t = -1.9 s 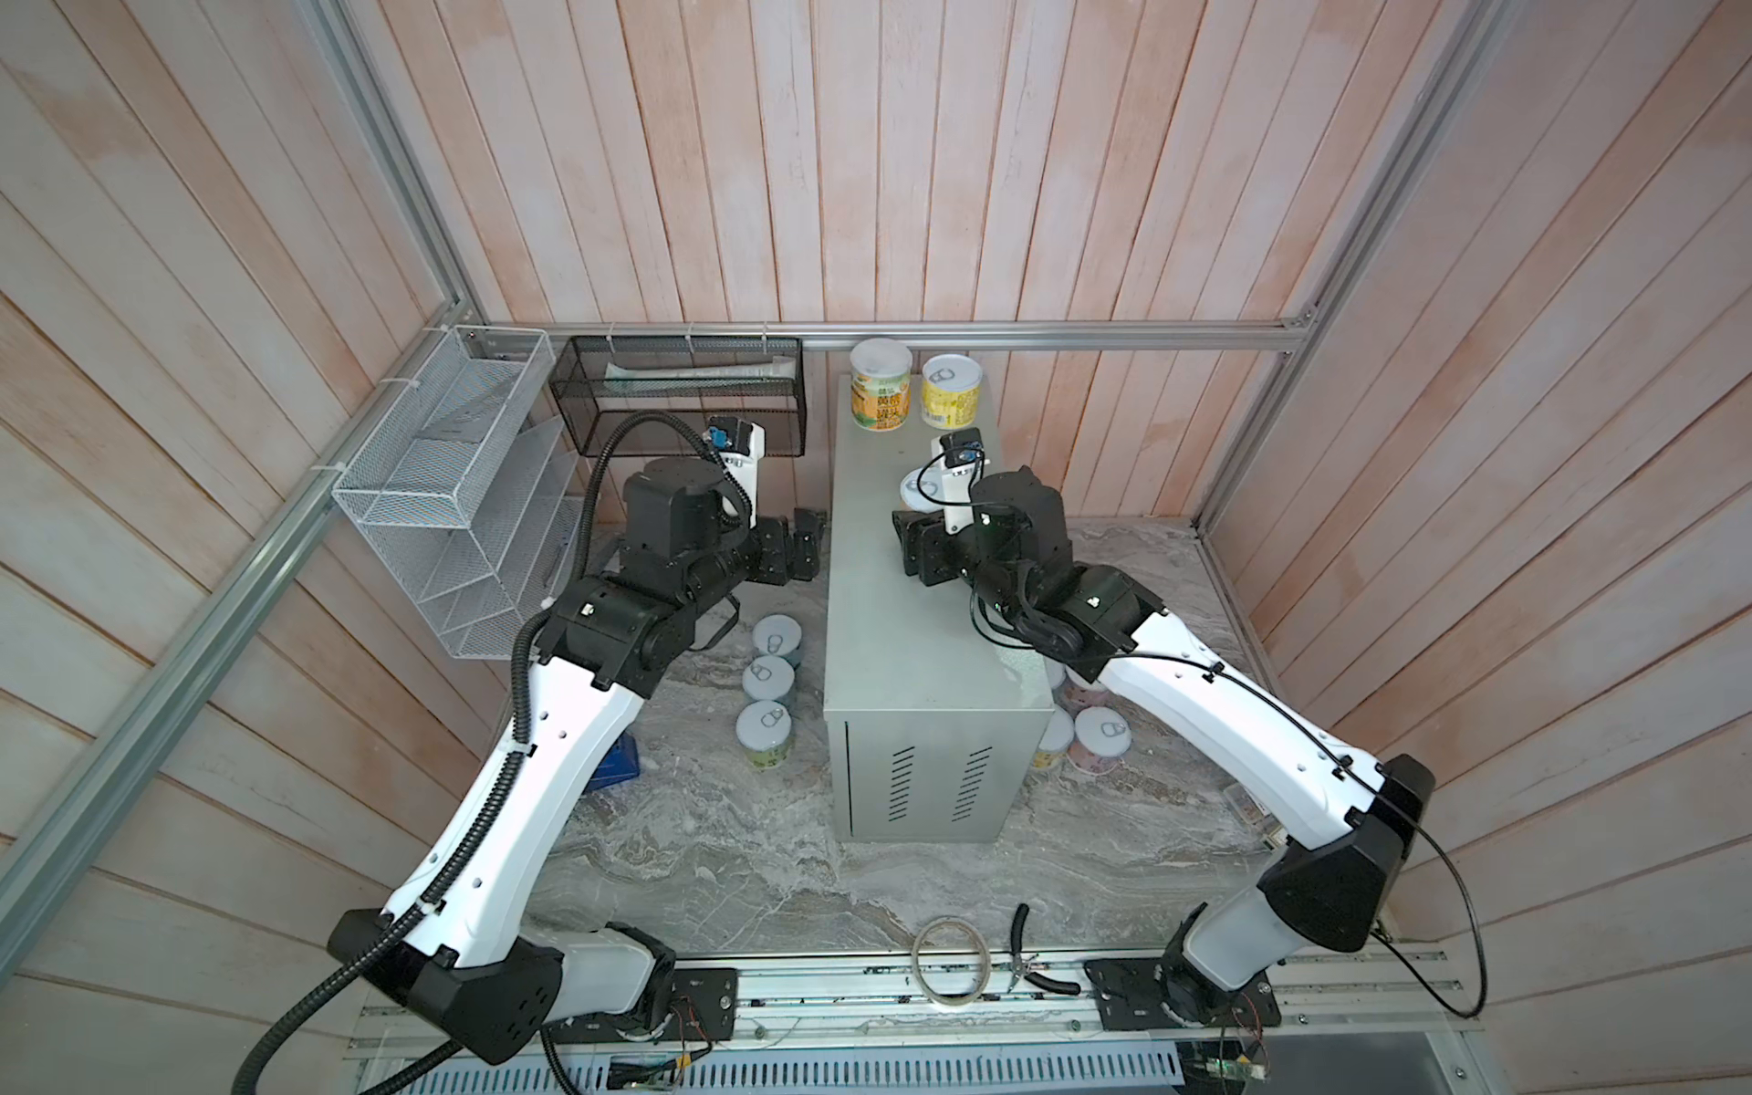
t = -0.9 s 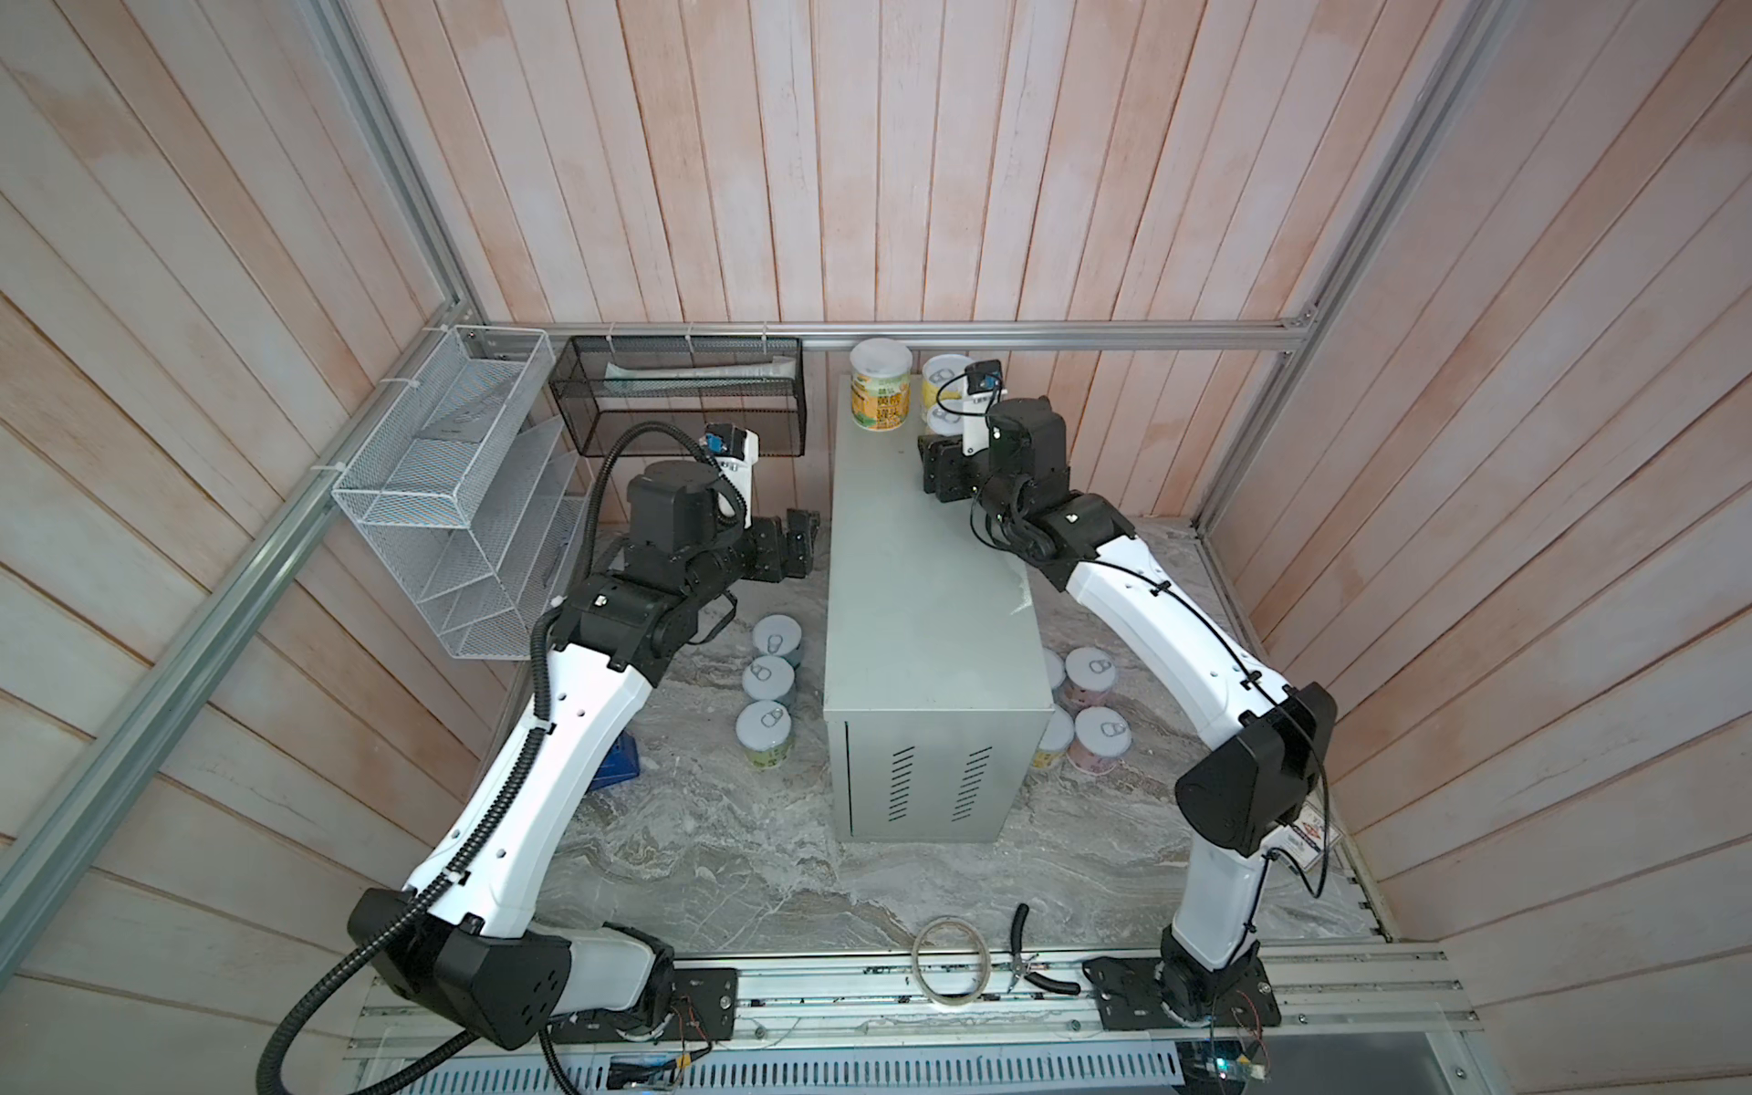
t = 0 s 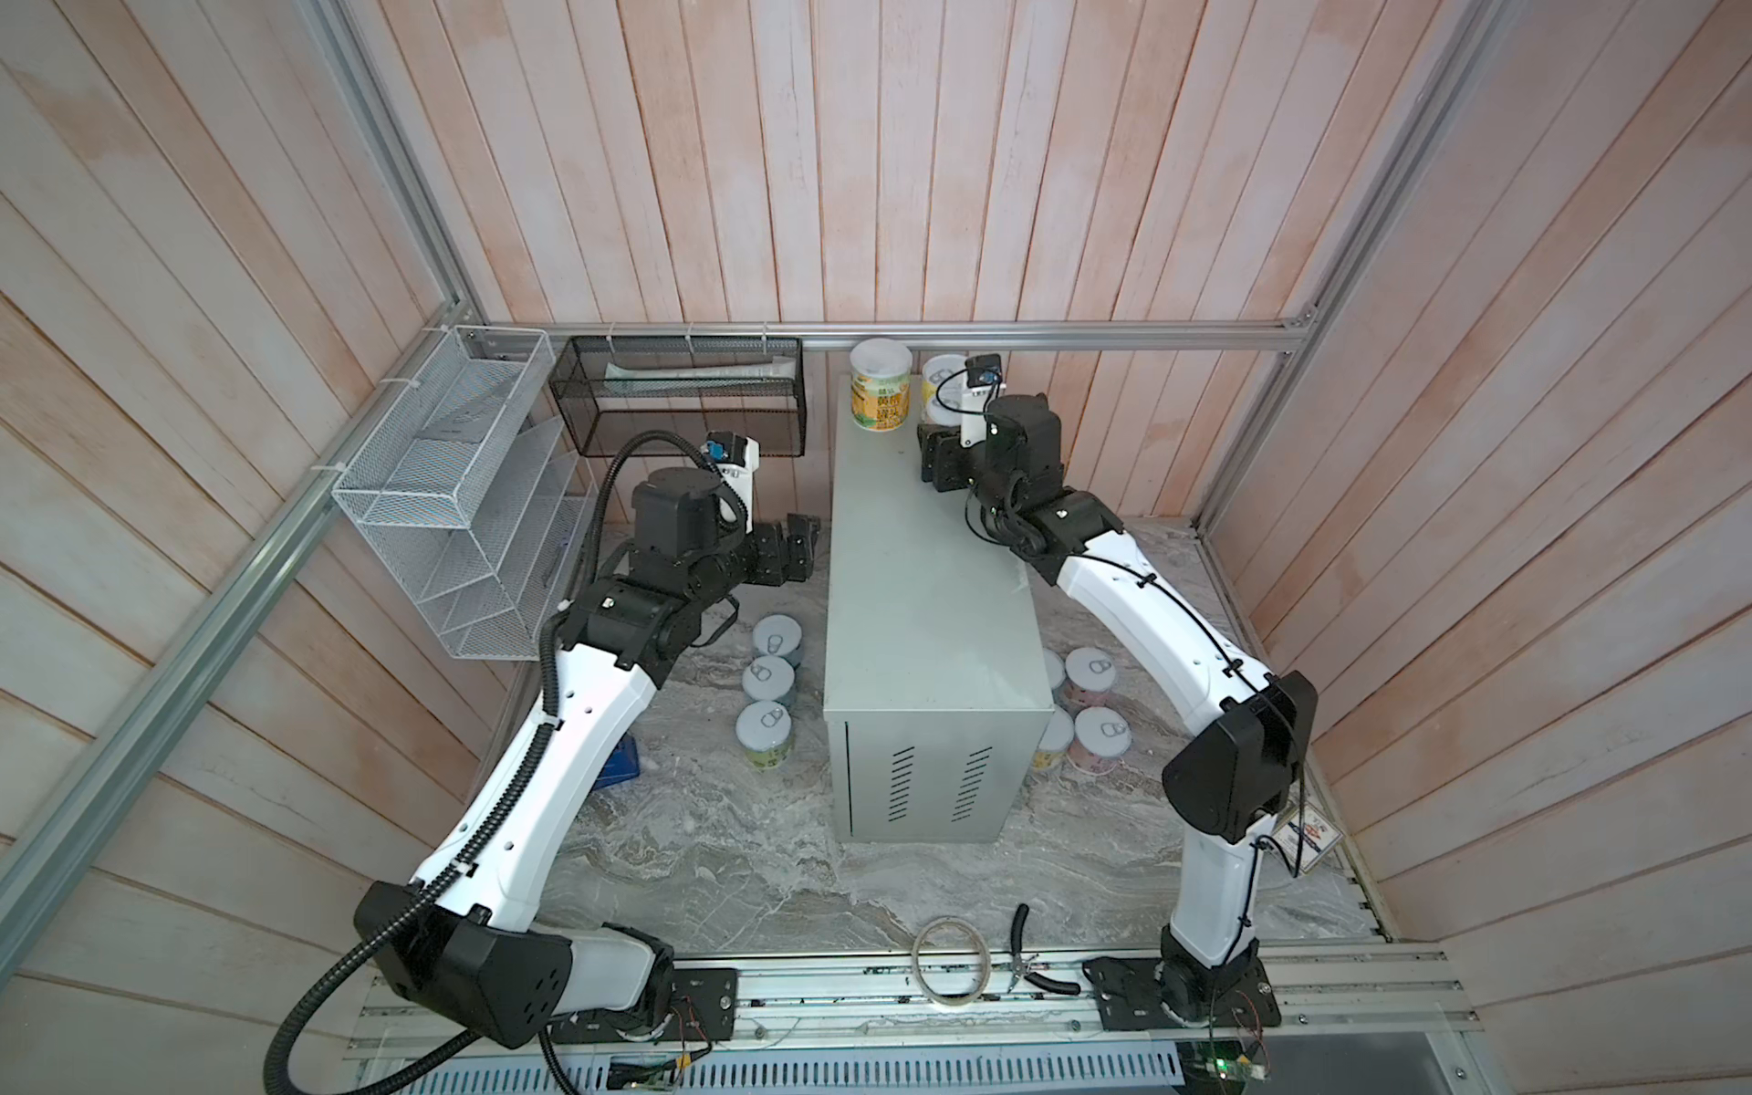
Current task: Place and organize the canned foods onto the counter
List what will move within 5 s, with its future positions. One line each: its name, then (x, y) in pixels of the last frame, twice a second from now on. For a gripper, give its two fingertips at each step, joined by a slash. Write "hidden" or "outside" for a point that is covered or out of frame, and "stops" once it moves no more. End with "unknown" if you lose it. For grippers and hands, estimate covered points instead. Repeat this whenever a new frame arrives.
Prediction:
robot's left gripper: (746, 517)/(817, 523) (750, 523)/(819, 529) (745, 542)/(817, 544) (716, 584)/(789, 580) (713, 655)/(783, 649) (720, 668)/(788, 661) (726, 667)/(793, 659) (728, 669)/(794, 662) stops
robot's right gripper: (918, 429)/(971, 420) (913, 431)/(973, 422) (919, 464)/(989, 450) (1104, 473)/(1185, 479) (1097, 660)/(1168, 681) (1102, 713)/(1163, 745) (1082, 707)/(1138, 740) (1086, 722)/(1138, 751) (1082, 721)/(1135, 752) (1078, 725)/(1128, 752) (1073, 742)/(1126, 766)

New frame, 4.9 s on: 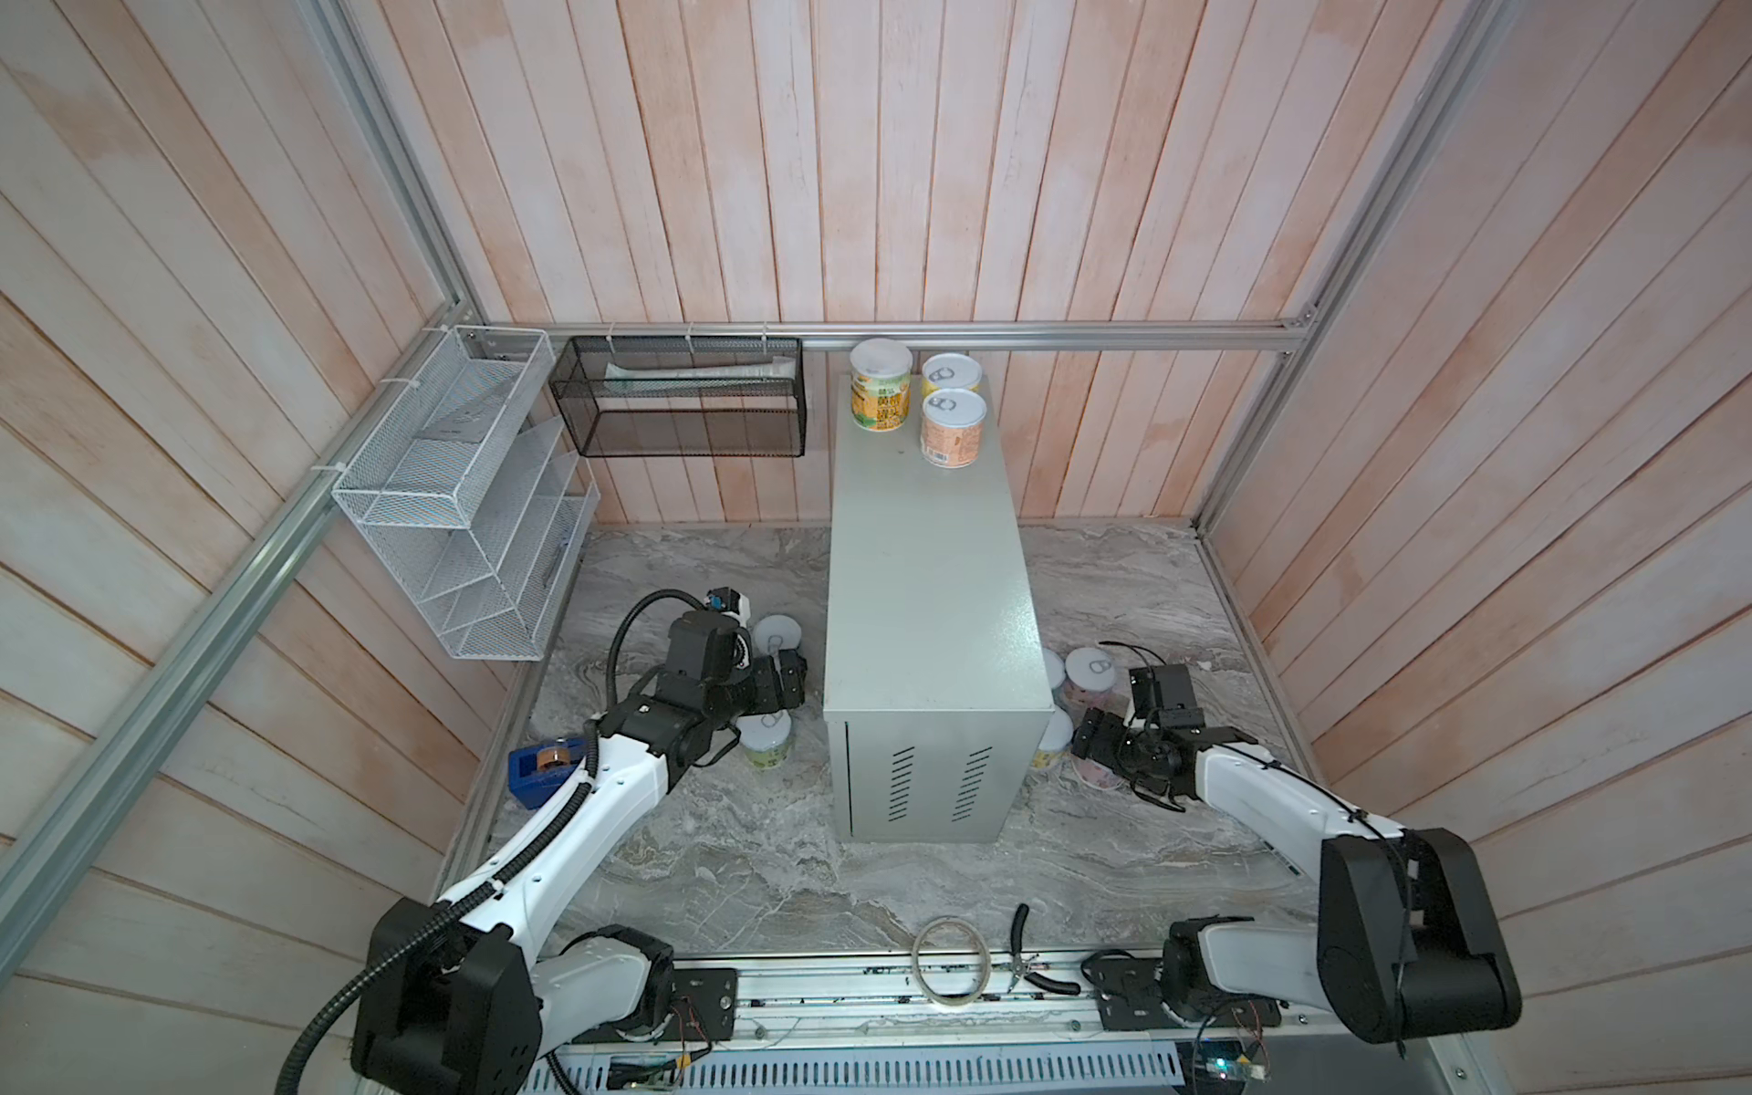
pink-label can: (1098, 742) (1098, 742) (1111, 720) (1113, 620) (1052, 543) (965, 515) (934, 511) stops
robot's left gripper: (740, 672)/(804, 665) (741, 672)/(805, 665) (740, 675)/(804, 669) (740, 652)/(805, 649) (738, 650)/(804, 647) (738, 650)/(804, 647) (739, 650)/(805, 649) (742, 651)/(807, 650) (725, 636)/(793, 634) (681, 539)/(759, 537) (707, 555)/(779, 554)
robot's right gripper: (1075, 738)/(1127, 763) (1079, 746)/(1127, 763) (1089, 725)/(1140, 739) (1110, 597)/(1164, 605) (1028, 535)/(1084, 524) (914, 514)/(970, 492) (886, 523)/(938, 502) (884, 516)/(938, 496) (889, 482)/(944, 464) (953, 514)/(1001, 496) (934, 546)/(977, 532)

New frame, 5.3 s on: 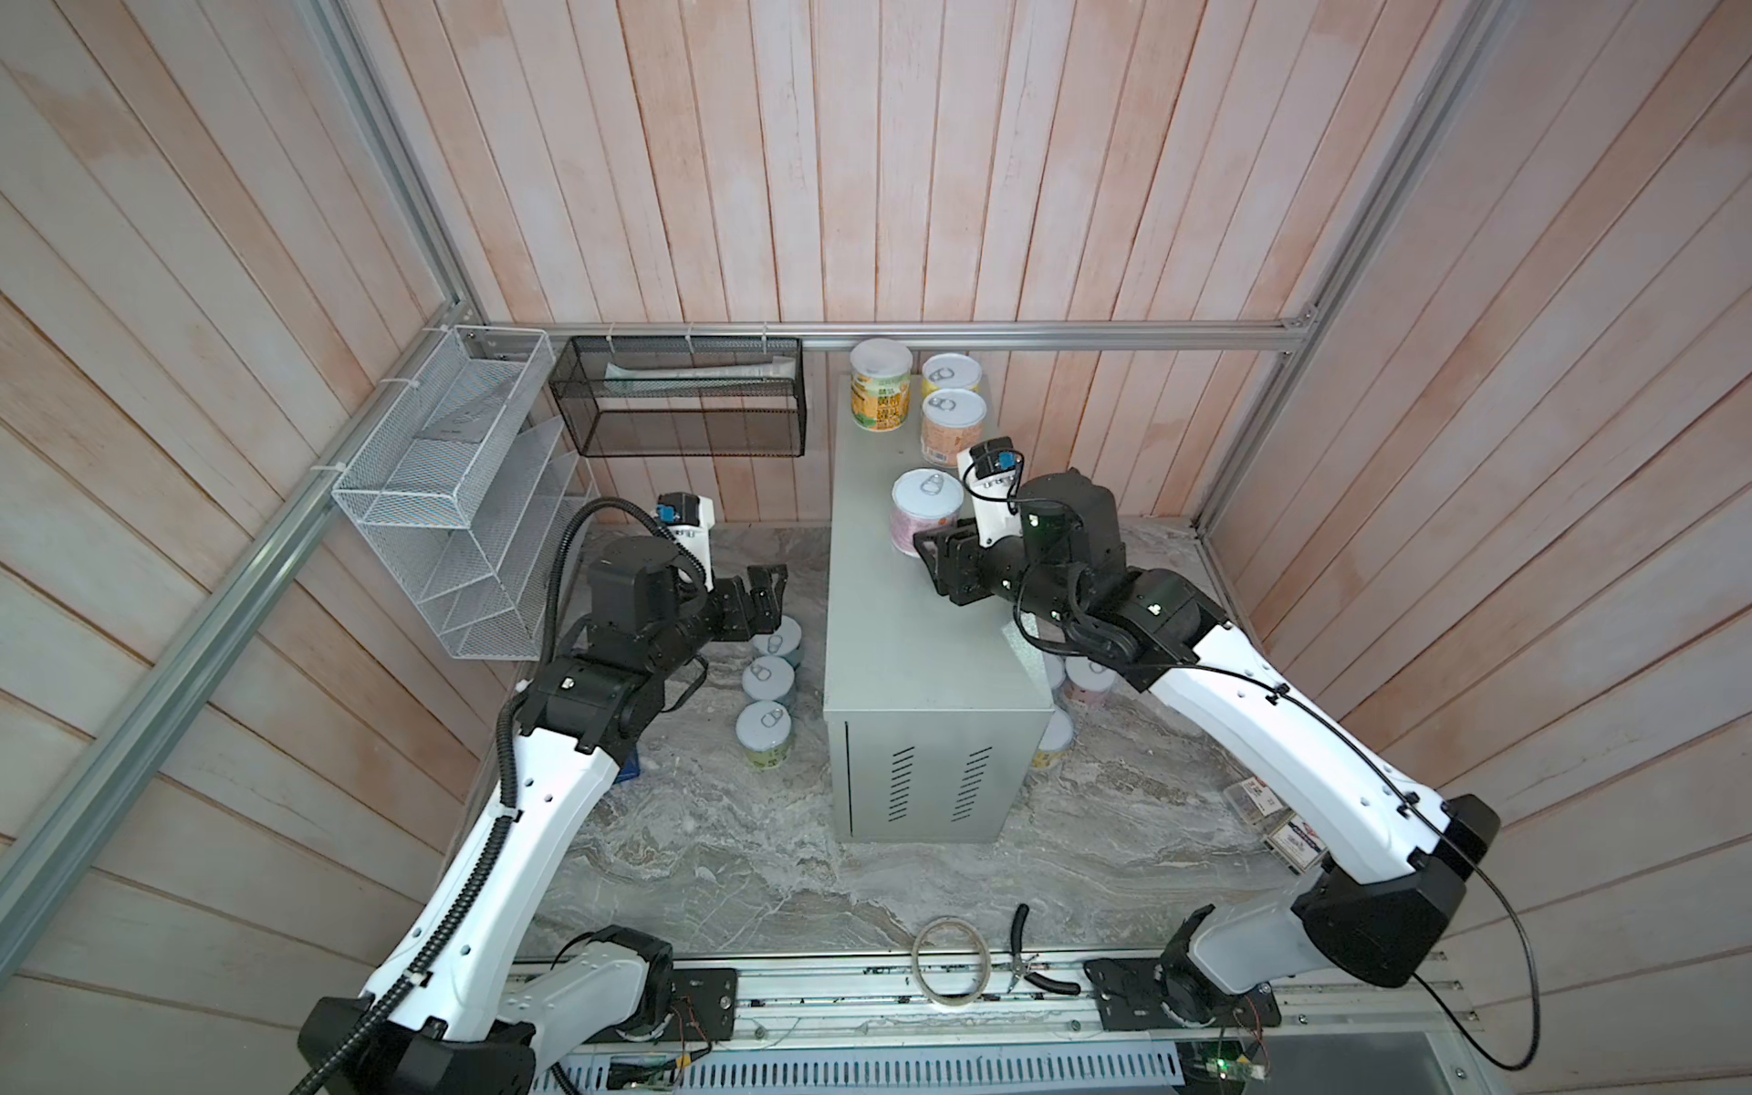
pink-label can: (925, 509) (904, 478) (896, 454) (893, 439) stops
robot's left gripper: (716, 573)/(785, 572) (727, 581)/(795, 580) (730, 578)/(798, 579) (732, 577)/(799, 578) (729, 580)/(797, 581) (726, 582)/(793, 583) (719, 610)/(787, 607) (720, 662)/(787, 657) (716, 725)/(784, 716) (730, 729)/(795, 721) (742, 740)/(801, 734)
robot's right gripper: (914, 539)/(954, 527) (891, 509)/(930, 500) (880, 479)/(919, 473) (878, 464)/(916, 461) (873, 458)/(911, 455) (872, 452)/(909, 451) (958, 475)/(999, 470) (1083, 596)/(1140, 603) (1049, 697)/(1101, 709) (1039, 700)/(1088, 713) (1033, 699)/(1080, 711)

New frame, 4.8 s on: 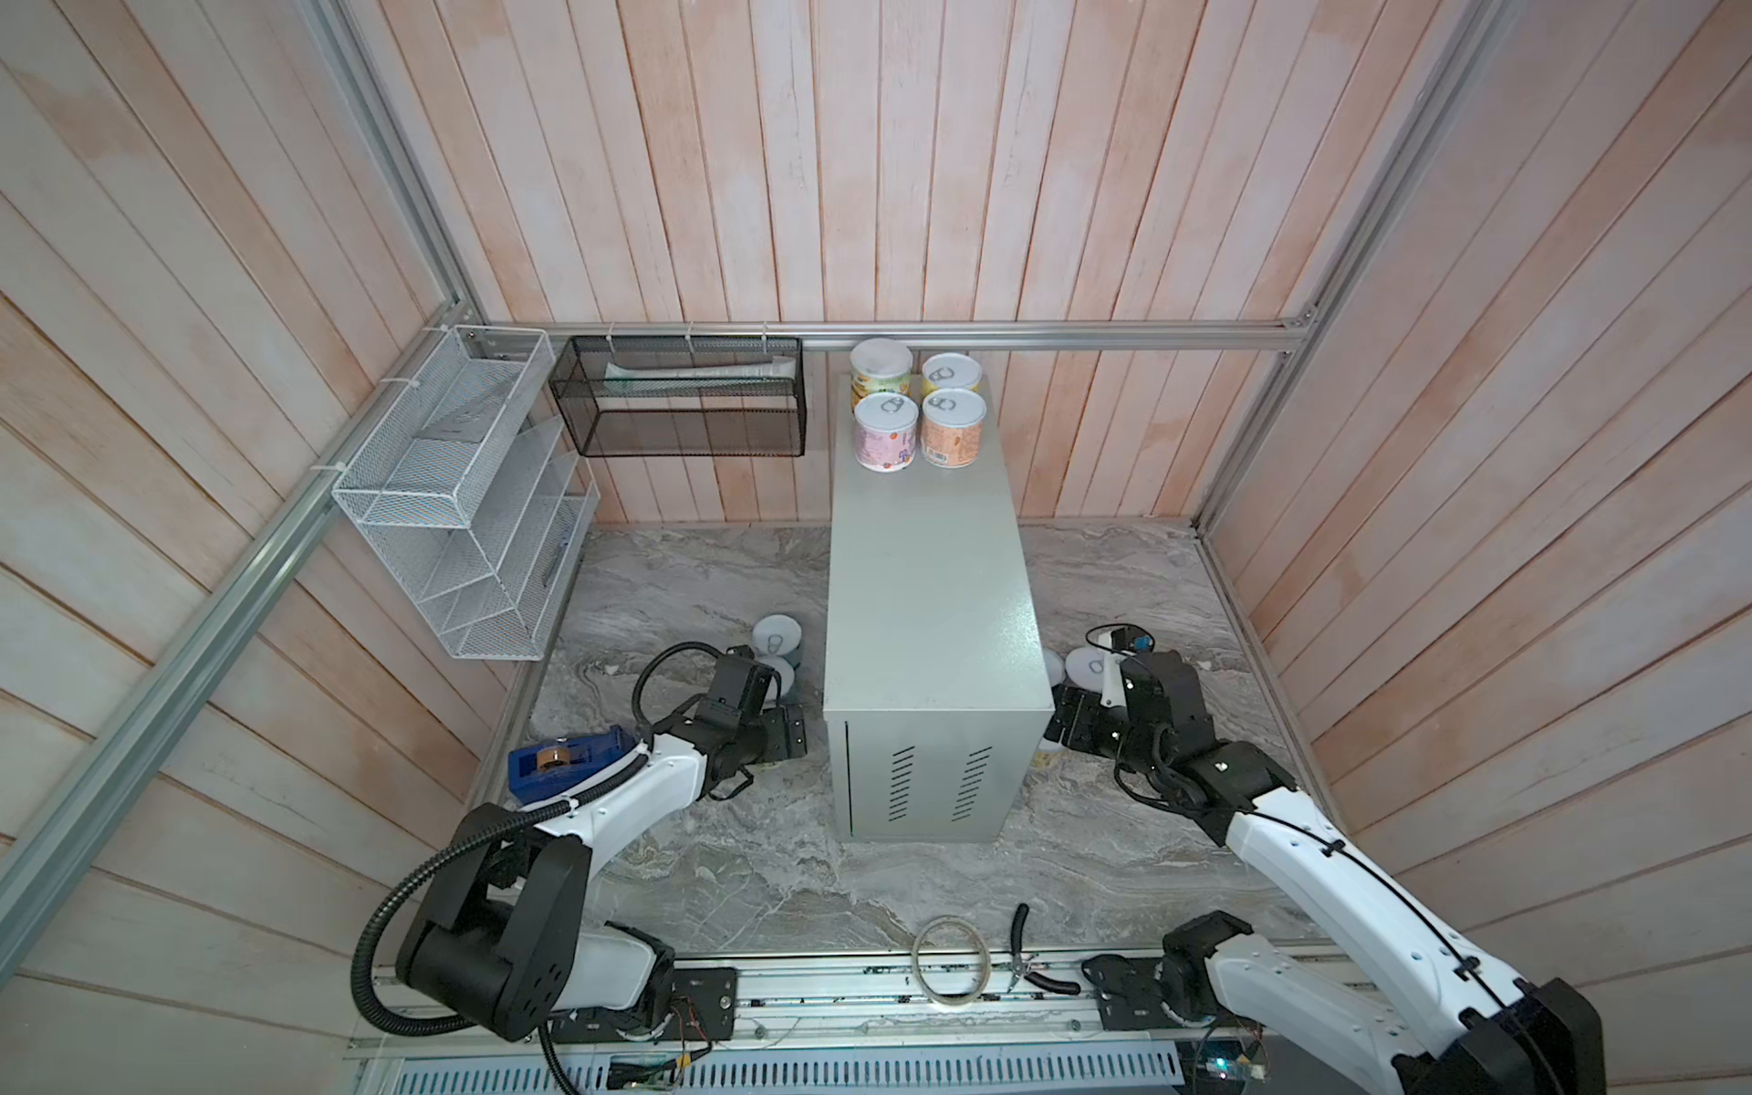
green-label can: hidden hidden hidden hidden (763, 552) (852, 548) (868, 550) stops
robot's left gripper: (738, 735)/(800, 728) (743, 743)/(797, 738) (747, 739)/(796, 737) (732, 658)/(789, 659) (726, 553)/(791, 558) (832, 549)/(893, 565) (832, 531)/(913, 555) (811, 467)/(901, 491) (754, 526)/(845, 548) (796, 570)/(861, 586) (833, 557)/(889, 572)
robot's right gripper: (1035, 699)/(1082, 712) (1031, 698)/(1078, 710) (1032, 700)/(1078, 712) (1039, 693)/(1084, 704) (1042, 691)/(1087, 703) (1050, 687)/(1095, 698) (1054, 674)/(1101, 684) (1055, 650)/(1104, 658) stops

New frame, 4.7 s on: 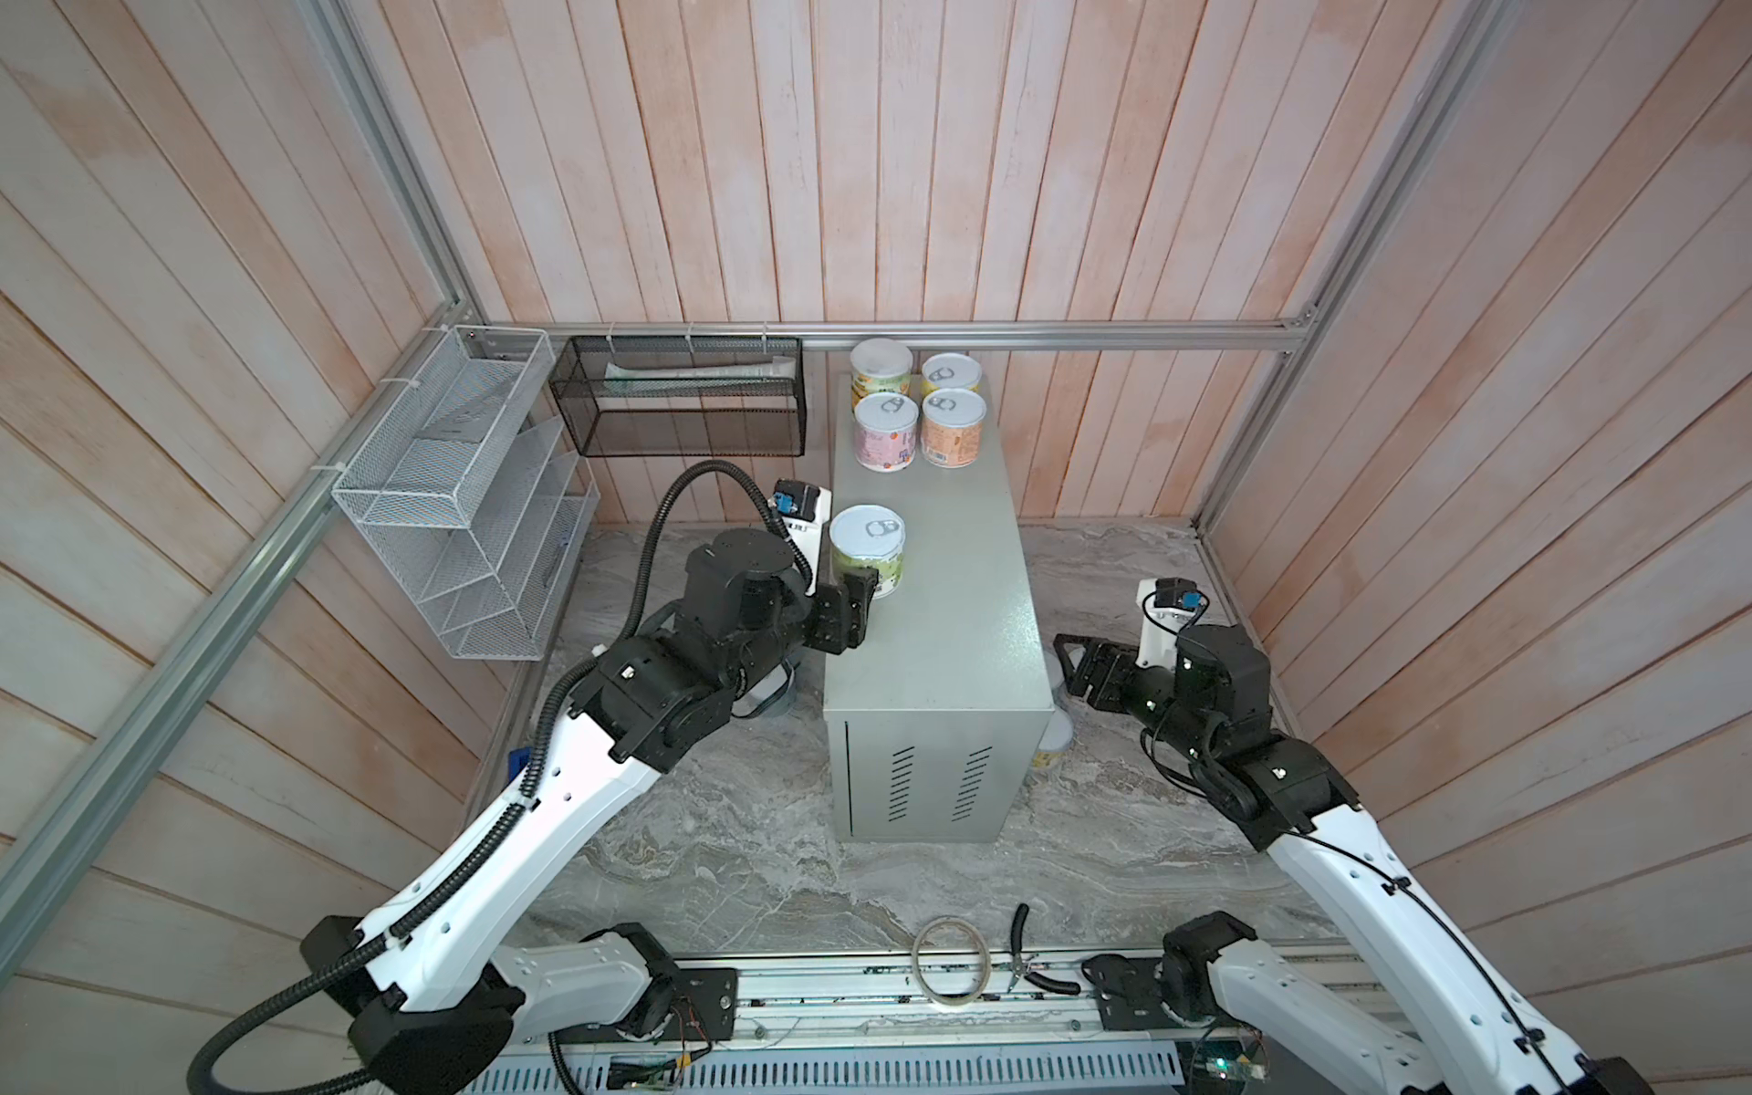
green-label can: (868, 550) (875, 529) (882, 508) (888, 490) (887, 480) stops
robot's left gripper: (816, 562)/(875, 576) (840, 542)/(895, 557) (840, 517)/(891, 530) (853, 497)/(901, 509) (850, 491)/(897, 502) (847, 491)/(896, 501) (771, 490)/(853, 502) (728, 640)/(800, 637) (752, 687)/(814, 680) (762, 695)/(821, 688) (766, 691)/(824, 685)
robot's right gripper: (1058, 639)/(1106, 648) (1060, 638)/(1107, 647) (1065, 636)/(1114, 645) (1069, 636)/(1119, 645) (1067, 637)/(1118, 646) (1069, 636)/(1120, 646) (1076, 632)/(1132, 643) (1057, 669)/(1115, 680) (1032, 709)/(1089, 719) (1011, 724)/(1067, 731) (1010, 730)/(1065, 737)

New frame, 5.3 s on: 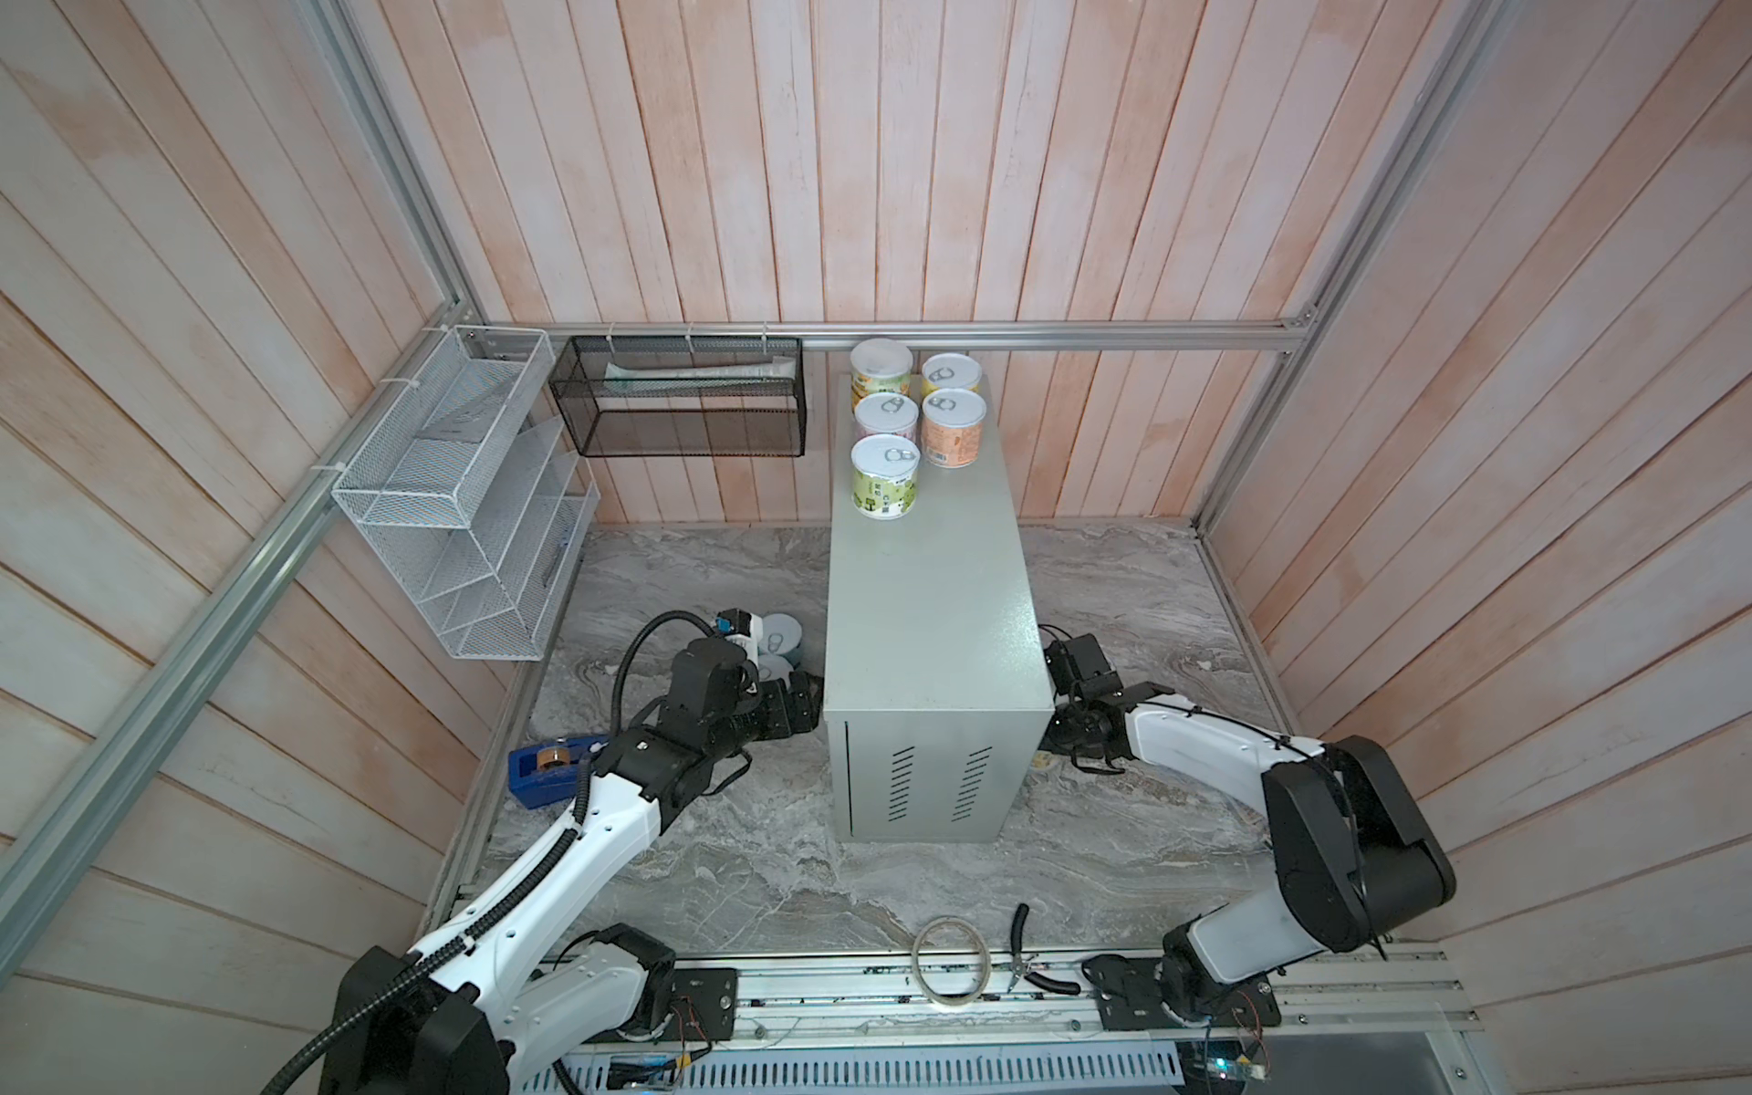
yellow-label can: (1046, 739) (1046, 739) (1077, 687) (1133, 578) (1059, 498) (999, 506) (974, 512) stops
robot's right gripper: (1009, 730)/(1060, 736) (1011, 730)/(1057, 734) (1025, 694)/(1073, 696) (1103, 565)/(1161, 570) (1023, 488)/(1083, 483) (963, 500)/(1022, 490) (937, 508)/(993, 496) (931, 505)/(989, 492) (925, 492)/(987, 477) (955, 476)/(1020, 462) (1056, 554)/(1119, 544)

